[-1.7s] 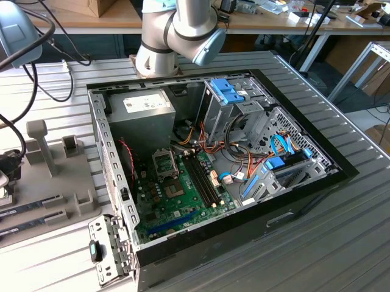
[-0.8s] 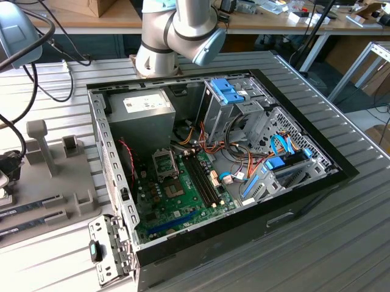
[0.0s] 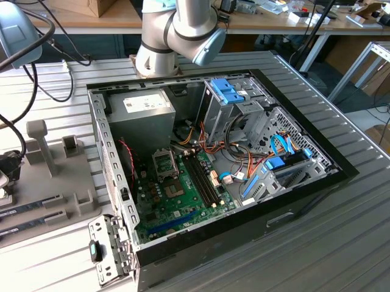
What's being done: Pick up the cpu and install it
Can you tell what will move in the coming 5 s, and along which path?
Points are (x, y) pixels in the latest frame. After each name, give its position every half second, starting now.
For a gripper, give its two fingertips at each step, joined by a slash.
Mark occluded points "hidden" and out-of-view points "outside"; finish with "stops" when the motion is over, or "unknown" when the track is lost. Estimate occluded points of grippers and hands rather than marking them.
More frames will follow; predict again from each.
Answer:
gripper: (8, 190)/outside (7, 190)/outside (5, 188)/outside (5, 187)/outside (4, 186)/outside (3, 184)/outside (2, 183)/outside stops

